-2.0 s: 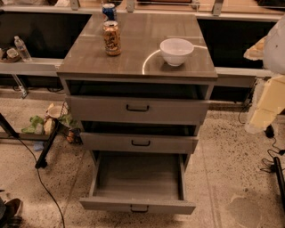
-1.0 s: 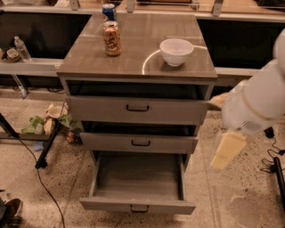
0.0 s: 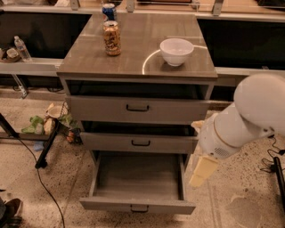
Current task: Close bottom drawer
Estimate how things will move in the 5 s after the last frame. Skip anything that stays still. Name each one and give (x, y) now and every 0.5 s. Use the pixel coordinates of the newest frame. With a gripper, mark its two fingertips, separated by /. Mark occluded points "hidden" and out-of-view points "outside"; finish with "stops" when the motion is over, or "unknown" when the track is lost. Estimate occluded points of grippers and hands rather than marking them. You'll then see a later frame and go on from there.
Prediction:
robot gripper with yellow fingers: (192, 124)/(193, 185) (181, 136)/(180, 191) (171, 147)/(167, 197) (172, 145)/(165, 193) (173, 147)/(167, 195) (178, 156)/(170, 200) (179, 158)/(170, 201) (178, 169)/(169, 204) (177, 180)/(168, 208) (173, 189)/(170, 198) (172, 195)/(171, 198)

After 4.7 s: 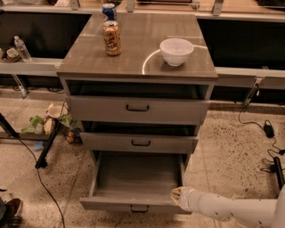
gray bottom drawer with black handle: (138, 183) (138, 183) (138, 183) (138, 183) (138, 183) (138, 183) (138, 181) (138, 177) (139, 173) (139, 168) (140, 165)
robot gripper with yellow fingers: (172, 192)/(171, 195) (172, 197)/(171, 200) (171, 202)/(170, 206) (169, 208)/(168, 211) (168, 209)/(167, 212) (168, 209)/(167, 212) (168, 207)/(167, 210) (167, 201)/(166, 203) (167, 193)/(166, 195) (165, 183)/(164, 185) (163, 178)/(162, 180)

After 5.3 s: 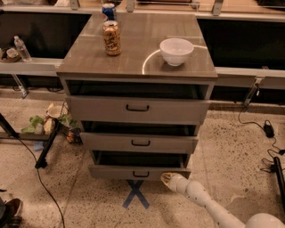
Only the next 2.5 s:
robot gripper with yellow fingers: (162, 175)/(161, 178) (161, 172)/(160, 174) (160, 167)/(160, 170) (166, 168)/(165, 170) (177, 173)/(176, 176) (183, 179)/(182, 182)

